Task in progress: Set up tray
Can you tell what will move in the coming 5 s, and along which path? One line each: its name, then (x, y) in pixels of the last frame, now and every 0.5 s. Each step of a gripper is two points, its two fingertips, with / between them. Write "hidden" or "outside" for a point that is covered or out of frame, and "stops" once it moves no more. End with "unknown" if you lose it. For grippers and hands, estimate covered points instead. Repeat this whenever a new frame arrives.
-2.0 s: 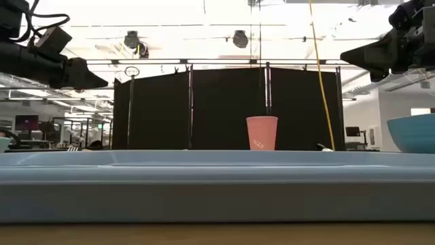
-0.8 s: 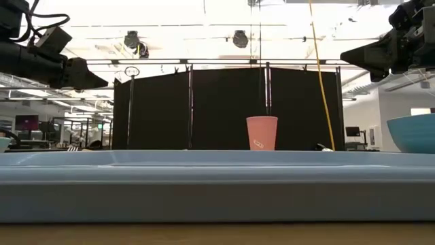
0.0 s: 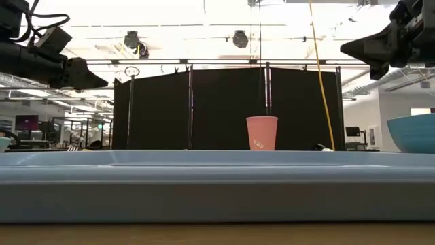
robot's left gripper: (95, 81)/(108, 83) (95, 81)/(108, 83) (95, 81)/(108, 82) (99, 82)/(111, 79) (107, 78)/(115, 66) (115, 81)/(112, 59) (111, 97)/(105, 75) (102, 61)/(94, 43) (46, 115)/(35, 106) (17, 134)/outside outside
robot's right gripper: (340, 56)/(340, 56) (341, 34)/(341, 34) (340, 45)/(340, 45) (338, 67)/(338, 67) (336, 89)/(336, 90) (334, 83)/(334, 83) (325, 74)/(325, 74) (324, 76)/(324, 77) (324, 87)/(324, 87) stops

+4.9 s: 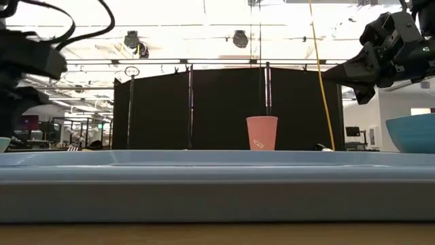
light blue tray: (217, 185) (219, 185) (235, 185) stops
teal plate: (2, 145) hidden (9, 142) (22, 63) (51, 12) (176, 43) (236, 85) (265, 127) (280, 143) (288, 145) (293, 148)
blue bowl: (425, 135) (425, 135) (416, 136) stops
robot's left gripper: (0, 160)/outside outside outside outside (78, 54)/(78, 53) (153, 92)/(153, 92) (186, 128)/(186, 128) (203, 135)/(204, 135) (208, 149)/(209, 149) (212, 147)/(214, 146) (216, 145)/(218, 143)

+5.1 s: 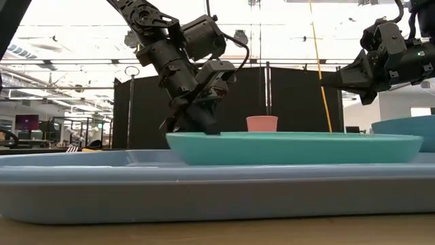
light blue tray: (235, 185) (235, 185) (235, 185) (235, 185) (235, 185) (233, 185) (227, 186) (221, 185) (217, 181) (215, 175) (214, 175)
teal plate: (294, 150) (302, 149) (309, 149) (309, 149) (309, 149) (307, 149) (293, 149) (263, 148) (223, 147) (189, 146) (186, 146)
robot's left gripper: (218, 144)/(219, 143) (218, 143)/(223, 138) (213, 137)/(219, 131) (142, 127)/(144, 126) (136, 137)/(136, 137) (113, 169)/(113, 169) (99, 172)/(99, 172) (73, 176)/(73, 176) (56, 174)/(55, 174) (56, 164)/(55, 165) (70, 137)/(68, 138)

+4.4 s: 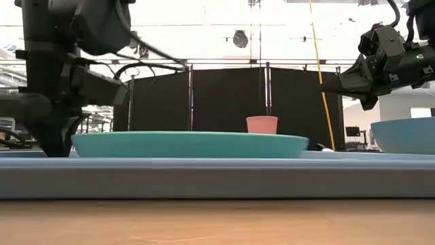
blue bowl: (414, 137) (414, 137) (414, 137) (414, 137) (414, 137) (414, 137) (412, 137) (406, 137) (349, 95) (281, 63) (234, 81)
robot's left gripper: (54, 165)/(54, 166) (63, 149)/(61, 149) (122, 64)/(122, 63) (140, 43)/(145, 41) (142, 39)/(149, 35) (142, 39)/(149, 35) (142, 39)/(149, 35) (142, 40)/(148, 37) (142, 40)/(148, 38) (141, 40)/(146, 38) (136, 39)/(136, 38)
robot's right gripper: (323, 97)/(323, 97) (323, 97)/(323, 97) (321, 89)/(321, 89) (343, 81)/(341, 84) (407, 98)/(401, 103) (427, 120)/(422, 123) outside (428, 135)/(428, 135) (365, 83)/(365, 83) (300, 61)/(300, 61) (262, 87)/(262, 87)

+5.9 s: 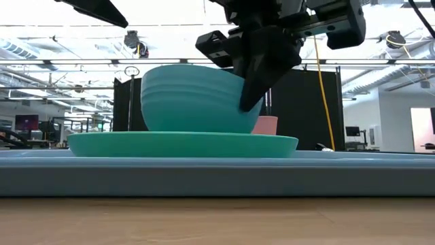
blue bowl: (202, 108) (199, 108) (196, 111) (193, 115) (190, 116) stops
robot's right gripper: (240, 113)/(240, 113) (240, 115)/(240, 115) (235, 114)/(232, 114) (231, 119)/(229, 119) (229, 117)/(218, 117) (232, 113)/(211, 112) (226, 50)/(210, 48) (237, 40)/(231, 38) (245, 77)/(243, 77) (260, 101)/(260, 101) (263, 115)/(262, 114)

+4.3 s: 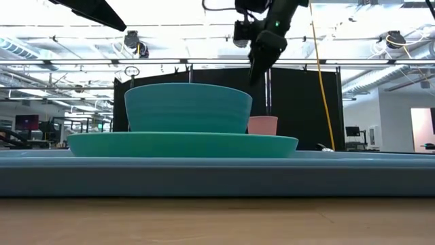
pink cup: (262, 135) (262, 135) (262, 135) (262, 135) (267, 126) (274, 112) (287, 106) (299, 125) (298, 129) stops
robot's right gripper: (252, 88)/(251, 89) (263, 113)/(262, 113) (264, 116)/(264, 115) (265, 123)/(265, 122) (268, 122)/(268, 122) (276, 95)/(276, 95) (290, 87)/(290, 87) (303, 109)/(303, 109) (299, 109)/(299, 109) stops

